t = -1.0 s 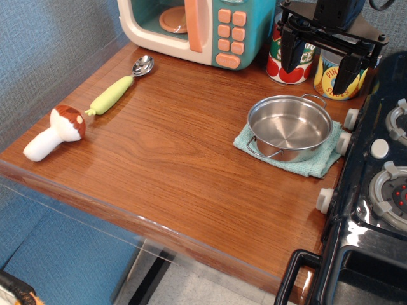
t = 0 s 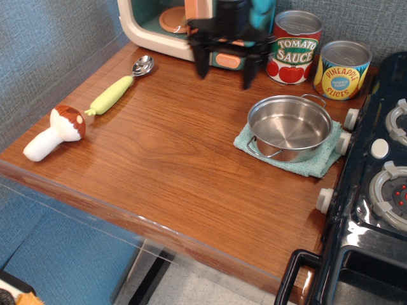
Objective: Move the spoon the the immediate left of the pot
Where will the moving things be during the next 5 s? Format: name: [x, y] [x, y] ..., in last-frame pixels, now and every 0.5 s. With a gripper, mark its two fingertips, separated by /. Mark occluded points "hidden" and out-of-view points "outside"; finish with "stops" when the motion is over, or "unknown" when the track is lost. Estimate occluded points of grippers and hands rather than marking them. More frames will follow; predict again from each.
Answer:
metal spoon with green handle: [120, 86] [120, 86] [120, 86] [120, 86] [120, 86] [116, 83] [105, 75] [133, 44] [178, 59] [213, 109] [205, 128]
black robot gripper: [202, 78]/[246, 88] [145, 73]/[188, 82] [95, 69]/[136, 77] [80, 88]/[120, 95] [75, 97]/[114, 104] [77, 100]/[110, 106] [77, 92]/[103, 96] [107, 64]/[130, 70] [151, 77]/[174, 85] [184, 125]/[207, 137] [175, 145]/[198, 157]

